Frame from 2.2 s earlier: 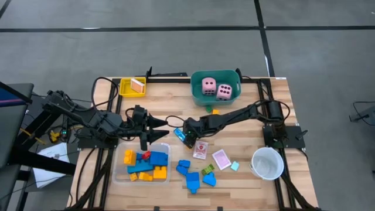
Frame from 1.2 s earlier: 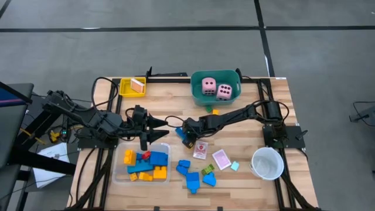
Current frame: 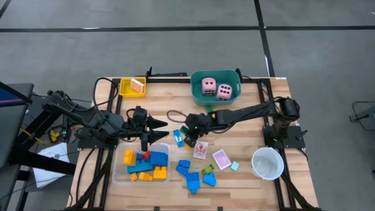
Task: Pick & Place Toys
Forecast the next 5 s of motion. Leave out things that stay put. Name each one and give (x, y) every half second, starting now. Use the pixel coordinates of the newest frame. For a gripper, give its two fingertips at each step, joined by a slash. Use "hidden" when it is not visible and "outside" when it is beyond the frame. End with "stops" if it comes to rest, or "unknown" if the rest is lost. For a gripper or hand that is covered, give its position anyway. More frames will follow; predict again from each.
dark green building block: (185, 131) (183, 131) (180, 131) (180, 131) (179, 131) (179, 132) (172, 139) (155, 155) (147, 164) (151, 166) (157, 171)
robot's left gripper: (168, 124)/(169, 132) (172, 124)/(174, 135) (178, 116)/(183, 132) (182, 124)/(184, 139) (182, 127)/(183, 139) (182, 131)/(182, 136) (177, 133)/(178, 138) (158, 155)/(158, 161) (150, 163)/(151, 168) (151, 162)/(153, 168) (153, 161)/(155, 168)
robot's right gripper: (186, 135)/(188, 131) (182, 129)/(183, 124) (182, 136)/(182, 131) (181, 137)/(181, 132) (181, 138)/(180, 132) (181, 140)/(180, 133) (183, 133)/(183, 124) (185, 131)/(185, 122) stops

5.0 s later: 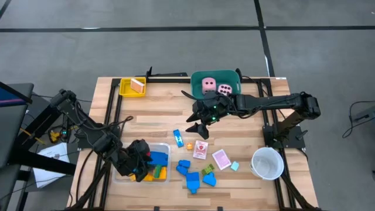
robot's left gripper: (153, 161)/(155, 168) (159, 143)/(161, 150) (162, 135)/(164, 143) stops
robot's right gripper: (186, 131)/(186, 122) (190, 147)/(191, 137) (187, 164)/(187, 154) (186, 165)/(186, 157) (185, 168)/(186, 160) (186, 168)/(187, 159) (187, 164)/(188, 155) (187, 164)/(187, 155) stops

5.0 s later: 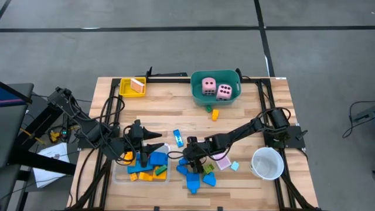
small blue building block: (185, 161) (185, 162) (187, 156) (185, 139) (171, 138) (153, 136) hidden hidden (131, 141) stops
robot's left gripper: (162, 135)/(164, 143) (162, 135)/(164, 143) (162, 135)/(164, 143) (162, 135)/(164, 143) (164, 128)/(166, 136) (167, 123)/(170, 136) (167, 123)/(170, 137) (164, 116)/(170, 129) (156, 81)/(165, 88) (149, 94)/(158, 100) (137, 112)/(145, 120)
robot's right gripper: (186, 164)/(184, 155) (187, 164)/(186, 159) (189, 159)/(189, 154) (187, 142)/(188, 136) (180, 131)/(181, 125) (180, 128)/(181, 127) (181, 128)/(181, 128) (181, 128)/(181, 128) (189, 131)/(189, 131) (194, 135)/(194, 135) (196, 136)/(196, 136)

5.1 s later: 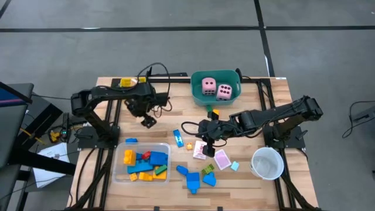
small blue building block: (131, 141) (131, 141) (131, 142) (132, 141) (133, 138) (134, 135) (138, 142) (143, 149) hidden hidden hidden
robot's left gripper: (133, 115)/(141, 124) (123, 132)/(130, 141) (126, 139)/(132, 148) (125, 138)/(131, 147) (127, 139)/(129, 143) (132, 133)/(134, 137) (144, 119)/(147, 122) (142, 149)/(144, 152) (136, 165)/(138, 169) (137, 158)/(140, 161) (137, 150)/(139, 154)

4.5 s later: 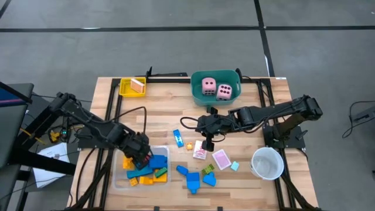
dark green building block: (161, 172) (161, 165) (161, 164) hidden hidden (165, 165) (165, 164) (164, 164) (164, 164) (164, 160) (165, 159)
small blue building block: hidden hidden hidden hidden hidden hidden hidden hidden hidden (162, 146) (155, 153)
clear plastic bin of blocks: (141, 168) (142, 163) (142, 162) (144, 162) (146, 162) (147, 161) (146, 161) (146, 160) stops
robot's left gripper: (137, 158)/(140, 161) (137, 150)/(139, 154) (147, 151)/(149, 156) (159, 153)/(161, 158) (165, 158)/(166, 162) (140, 157)/(142, 162) (137, 145)/(139, 151) (137, 146)/(139, 151) (162, 151)/(165, 156) (162, 142)/(166, 146) (148, 158)/(150, 162)

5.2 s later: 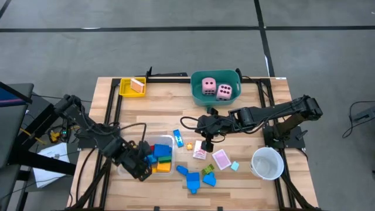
small blue building block: (151, 158) (152, 164) (152, 162) (152, 162) (152, 166) stops
robot's left gripper: (146, 161)/(148, 166) (147, 168)/(149, 173) (148, 165)/(150, 169) (146, 160)/(150, 167) (147, 157)/(151, 164) (152, 127)/(154, 133) (150, 119)/(152, 125) stops
robot's right gripper: (195, 131)/(195, 131) (195, 131)/(195, 131) (195, 131)/(195, 131) (195, 131)/(195, 131) (195, 130)/(195, 130) (201, 122)/(201, 122) (213, 134)/(213, 134) (215, 144)/(221, 138) (215, 152)/(226, 145) (215, 162)/(227, 156) (215, 162)/(227, 155)

